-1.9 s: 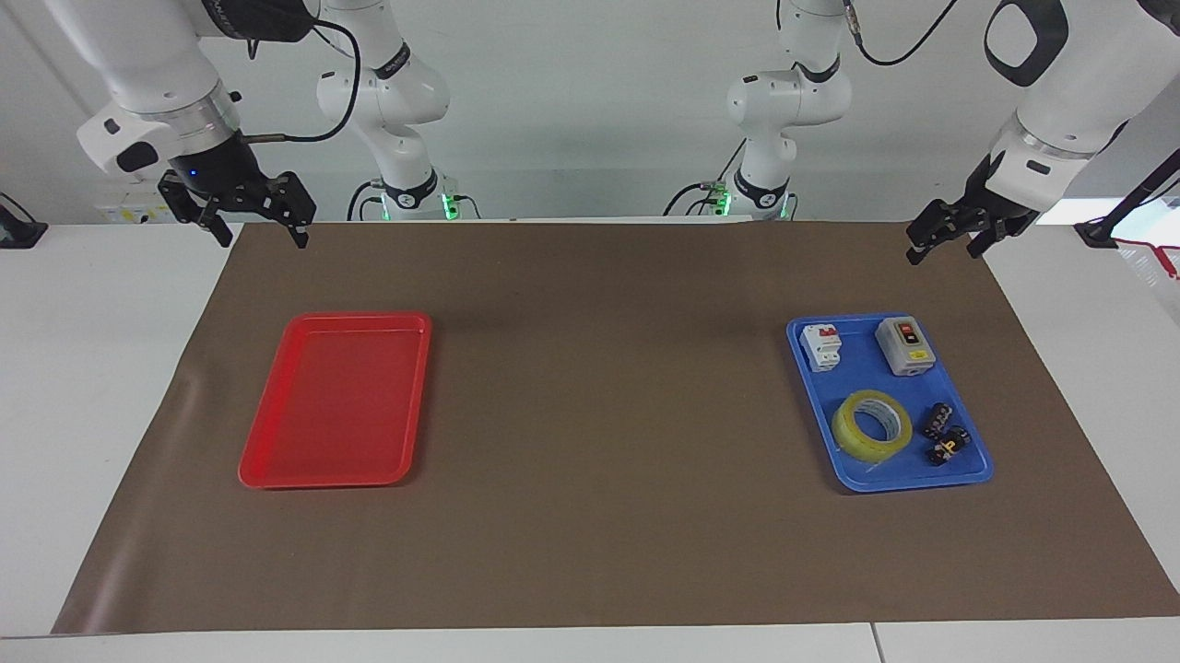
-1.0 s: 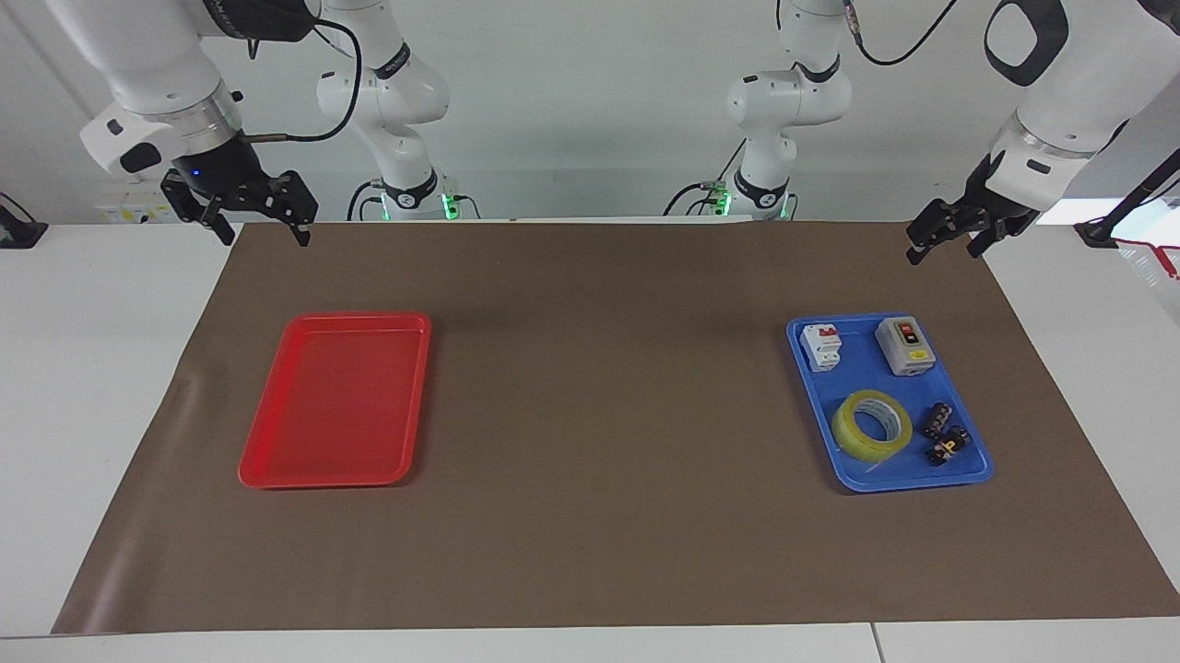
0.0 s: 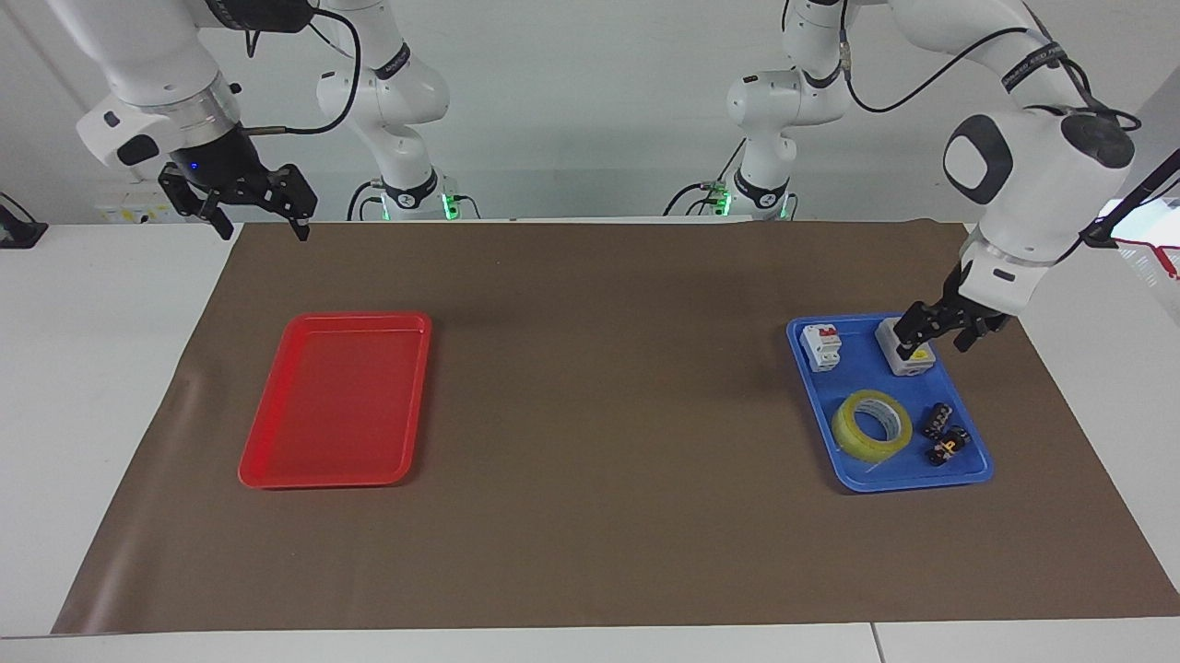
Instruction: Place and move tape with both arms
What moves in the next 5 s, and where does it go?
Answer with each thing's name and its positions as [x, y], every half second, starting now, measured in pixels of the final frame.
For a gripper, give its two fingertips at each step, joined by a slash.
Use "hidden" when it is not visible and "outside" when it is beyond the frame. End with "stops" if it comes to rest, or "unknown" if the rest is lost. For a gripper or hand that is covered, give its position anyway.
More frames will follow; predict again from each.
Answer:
yellow tape roll: [872, 425] [872, 425] [872, 424] [869, 418] [872, 402] [796, 389] [671, 380] [615, 386] [597, 390] stops
robot's left gripper: [909, 351]/[963, 343] [890, 405]/[940, 397] [881, 408]/[927, 399] [884, 416]/[904, 412] [900, 402]/[911, 400] [825, 388]/[836, 385] [693, 377]/[704, 374] [633, 382]/[644, 379] [612, 388]/[627, 385] [605, 392]/[651, 379] [681, 380]/[730, 364]
robot's right gripper: [230, 233]/[301, 234] [230, 233]/[301, 234] [230, 233]/[301, 234] [230, 233]/[301, 234] [230, 233]/[301, 234] [230, 233]/[301, 234] [230, 233]/[301, 234] [231, 238]/[302, 239] [233, 240]/[304, 241] [315, 270]/[385, 266] [453, 342]/[513, 338]

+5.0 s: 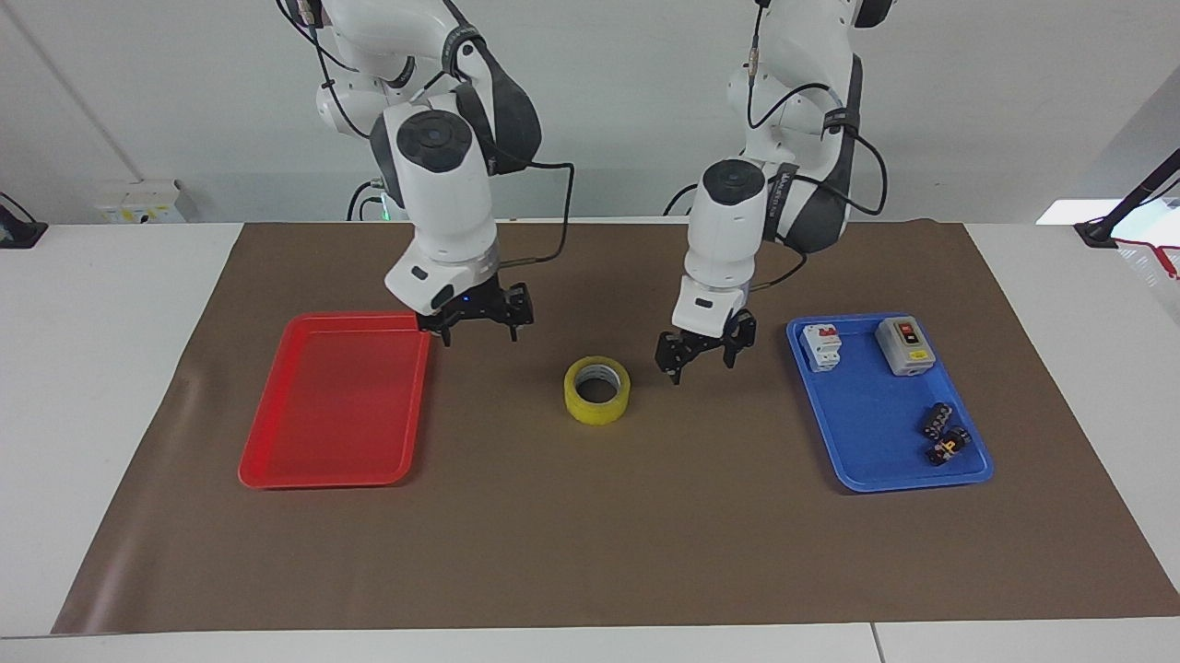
yellow tape roll: [597, 390] [597, 390] [597, 390] [589, 386] [573, 376] [433, 374] [359, 373] [351, 380] stops
robot's left gripper: [681, 380]/[730, 364] [767, 354]/[819, 343] [870, 299]/[925, 290] [909, 271]/[965, 263] [902, 265]/[957, 257] stops
robot's right gripper: [453, 342]/[513, 338] [539, 381]/[591, 375] [541, 397]/[590, 390] [556, 398]/[573, 395] [541, 386]/[552, 385] [397, 386]/[411, 384] [324, 391]/[337, 387] [321, 398]/[333, 394] [314, 402]/[327, 398] [298, 404]/[337, 393] [328, 372]/[388, 369]

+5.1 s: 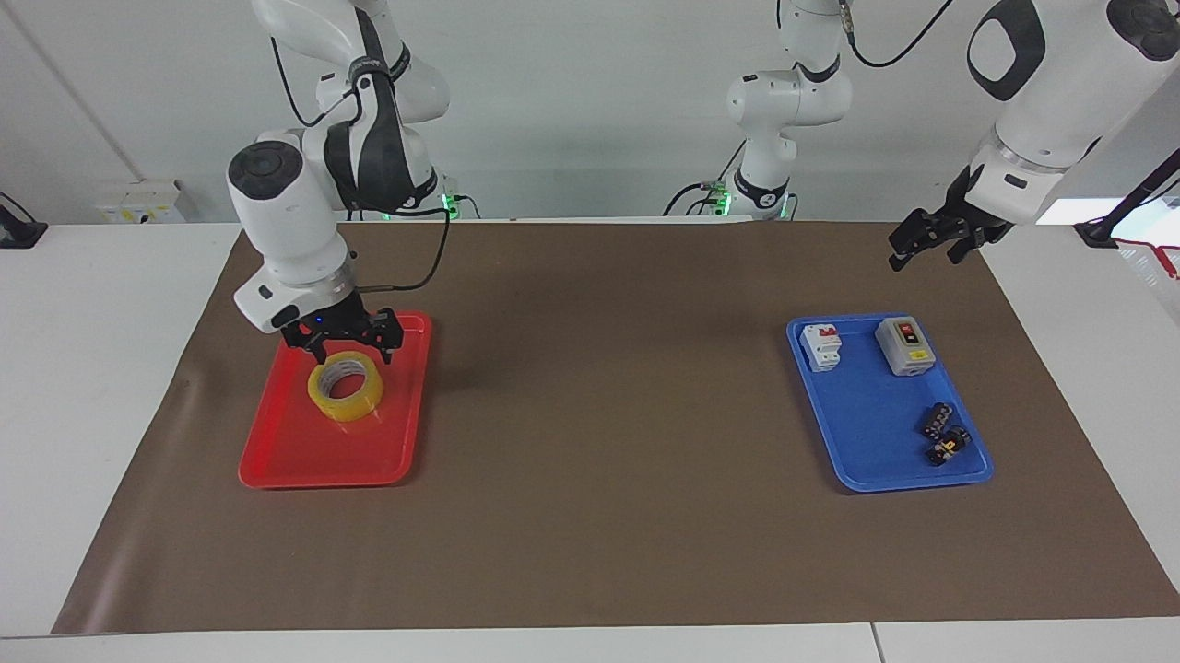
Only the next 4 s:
robot's right gripper: [324, 359]/[384, 359] [246, 279]/[313, 285] [230, 250]/[296, 258] [240, 243]/[306, 250] [242, 224]/[314, 231] [242, 227]/[312, 234] stops

